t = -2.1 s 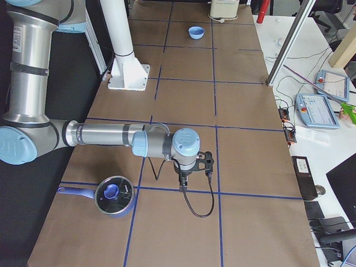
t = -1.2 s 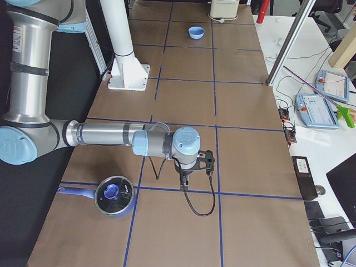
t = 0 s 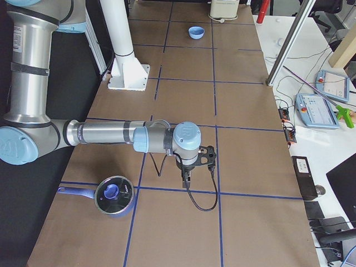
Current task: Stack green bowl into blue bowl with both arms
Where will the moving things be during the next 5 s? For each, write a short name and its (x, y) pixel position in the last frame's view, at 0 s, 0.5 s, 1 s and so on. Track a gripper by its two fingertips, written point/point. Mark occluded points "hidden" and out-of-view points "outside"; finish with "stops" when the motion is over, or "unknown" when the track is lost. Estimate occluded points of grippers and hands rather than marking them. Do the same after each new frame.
blue bowl: (196, 32) (196, 32) (196, 32) (195, 33) (194, 33) (195, 36) (202, 44) (200, 58) (194, 73) stops
robot's left gripper: (190, 2)/(190, 5) (193, 11)/(194, 15) (191, 25)/(192, 28) (192, 33)/(193, 37) (191, 37)/(192, 39) (190, 38)/(190, 39) (198, 43)/(198, 44) (194, 67)/(195, 68) (188, 75)/(189, 76) (189, 72)/(192, 74) (194, 58)/(199, 61)
robot's right gripper: (186, 163)/(186, 183) (186, 160)/(187, 180) (187, 157)/(189, 177) (188, 156)/(189, 176) (188, 156)/(189, 175) (191, 152)/(193, 172) (192, 152)/(194, 171) (191, 152)/(193, 172) (191, 152)/(193, 171) (191, 151)/(193, 170) (191, 149)/(192, 168)

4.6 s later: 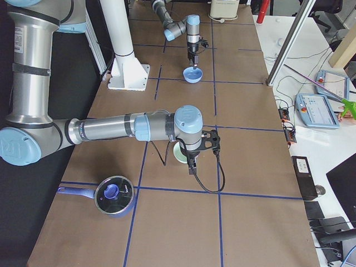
green bowl: (185, 152) (185, 152) (185, 152) (186, 152) (186, 151) (189, 145) (197, 126) (202, 103) (202, 74) (198, 65) (193, 65)
robot's left gripper: (190, 70)/(193, 73) (195, 55)/(200, 58) (195, 37)/(197, 41) (193, 32)/(195, 35) (193, 32)/(195, 35) (193, 32)/(195, 36) (193, 31)/(195, 35) stops
robot's right gripper: (191, 151)/(193, 170) (191, 148)/(192, 167) (185, 147)/(184, 165) (187, 153)/(185, 169) (187, 157)/(185, 173) (186, 162)/(185, 168) (189, 150)/(189, 150) (205, 112)/(205, 113) (206, 78)/(206, 78) (193, 76)/(193, 76) (191, 76)/(191, 76)

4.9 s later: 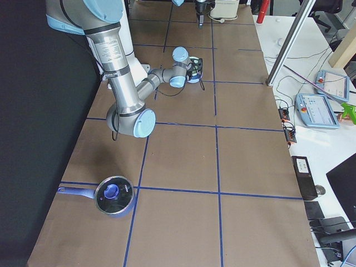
green bowl: (193, 65) hidden hidden hidden hidden hidden (192, 73) stops
robot's left gripper: (195, 29)/(197, 34) (195, 29)/(197, 34) (195, 29)/(197, 34) (198, 28)/(201, 33) (201, 25)/(204, 31) (202, 15)/(203, 21) (195, 7)/(194, 13) (192, 7)/(191, 11) (193, 5)/(193, 9) stops
robot's right gripper: (191, 76)/(191, 77) (192, 72)/(192, 77) (196, 71)/(195, 83) (209, 81)/(209, 93) (212, 106)/(215, 119) (201, 140)/(207, 155) (198, 142)/(203, 159) (196, 145)/(199, 163) (192, 154)/(194, 172) (190, 158)/(190, 178) (188, 161)/(188, 180)

